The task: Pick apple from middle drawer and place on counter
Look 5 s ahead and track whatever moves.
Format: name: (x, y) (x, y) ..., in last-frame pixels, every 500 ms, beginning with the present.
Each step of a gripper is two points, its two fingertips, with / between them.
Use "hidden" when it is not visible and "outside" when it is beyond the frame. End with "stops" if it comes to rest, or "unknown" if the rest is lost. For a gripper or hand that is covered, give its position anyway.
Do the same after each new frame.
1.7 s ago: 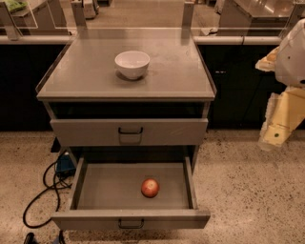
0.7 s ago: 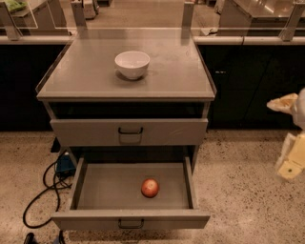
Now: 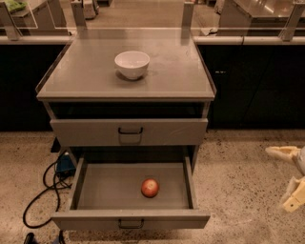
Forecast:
robot gripper with yellow fingers: (266, 150)/(282, 210) (261, 156)/(276, 213) (255, 156)/(267, 211) (236, 130)/(243, 182) (232, 122)/(235, 174) (230, 120)/(228, 174) (219, 116)/(207, 167) (207, 117)/(189, 168) (197, 132)/(179, 186) (209, 136)/(188, 191) (209, 139)/(189, 191)

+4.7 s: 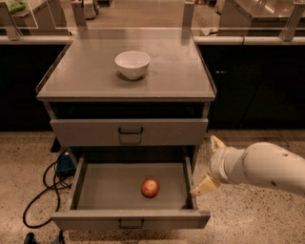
robot gripper with yellow fingers: (213, 137)/(192, 193) (208, 140)/(188, 190) (203, 142)/(184, 188) (200, 142)/(182, 184) (200, 138)/(183, 180) (187, 147)/(174, 191) (174, 156)/(165, 203) (163, 162)/(157, 209) (153, 162)/(149, 204) (155, 162)/(149, 205) (153, 165)/(145, 205)

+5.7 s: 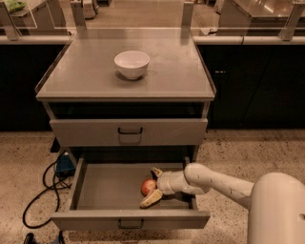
red apple: (150, 188) (150, 188) (150, 187) (152, 187) (160, 178) (173, 156) (176, 147) (182, 145) (188, 142) (197, 120) (200, 111)
robot gripper with yellow fingers: (152, 169)/(141, 206) (148, 173)/(140, 200) (146, 176)/(141, 195) (149, 176)/(143, 195) (155, 167)/(149, 187) (169, 144)/(160, 164) (173, 134)/(163, 155) (179, 132)/(168, 154) (184, 129)/(173, 154) (194, 105)/(180, 132) (198, 95)/(183, 123)

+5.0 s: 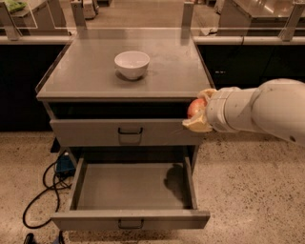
red apple: (200, 111) (215, 93) (215, 70) (207, 48) (195, 34) (194, 41) (198, 54) (200, 67) (198, 74) stops
robot gripper with yellow fingers: (198, 95)/(183, 123) (213, 78)/(198, 103) (212, 56)/(198, 78) (203, 36)/(191, 53) (190, 22)/(179, 36) (189, 30)/(178, 45) (193, 41)/(184, 58) (196, 58)/(187, 71) (193, 65)/(184, 78) stops

